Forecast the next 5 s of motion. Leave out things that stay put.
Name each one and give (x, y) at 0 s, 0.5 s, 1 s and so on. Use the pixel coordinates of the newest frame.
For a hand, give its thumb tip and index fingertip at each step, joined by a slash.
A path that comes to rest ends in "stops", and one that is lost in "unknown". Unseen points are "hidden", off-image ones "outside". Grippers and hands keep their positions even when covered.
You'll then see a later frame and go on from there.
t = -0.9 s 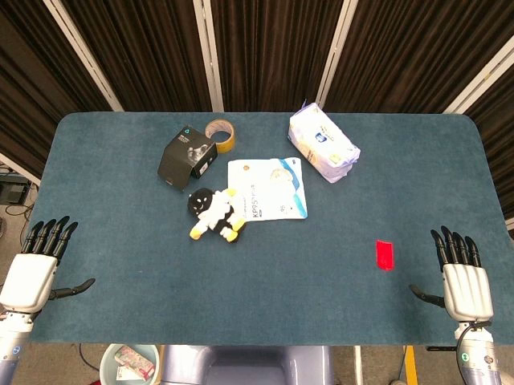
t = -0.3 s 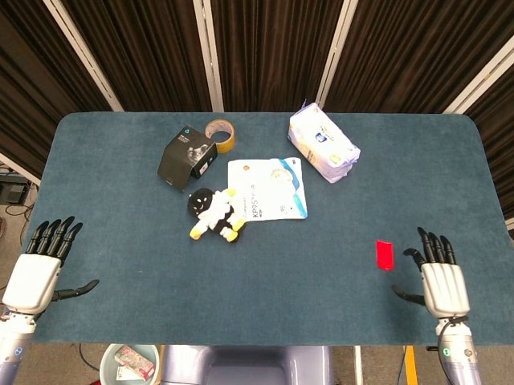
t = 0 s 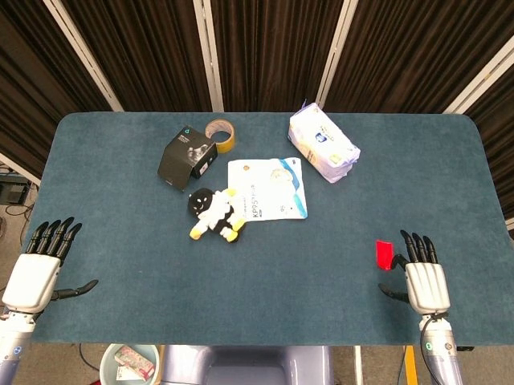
right robot hand: (379, 285)/(392, 267) (381, 280)/(394, 265) (379, 278)/(392, 265) (376, 271)/(388, 260) (376, 268)/(388, 258) (381, 265)/(391, 259) (379, 264)/(387, 258) (378, 263)/(386, 260) (377, 262)/(385, 263) stops

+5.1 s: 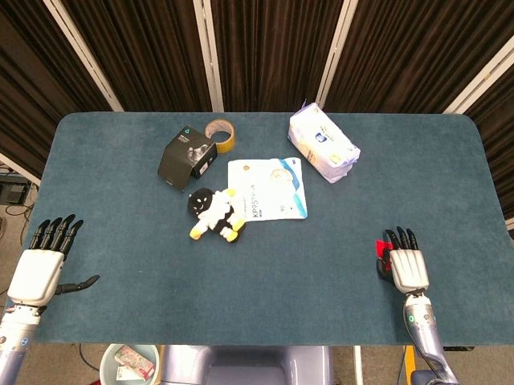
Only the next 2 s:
red tape strip: (385, 255) (387, 253) (392, 249) (396, 237) (405, 200)
right robot hand: (379, 259)/(384, 264) (385, 256)/(390, 260) (394, 247)/(399, 253) (400, 229)/(405, 233) (406, 197)/(410, 201)

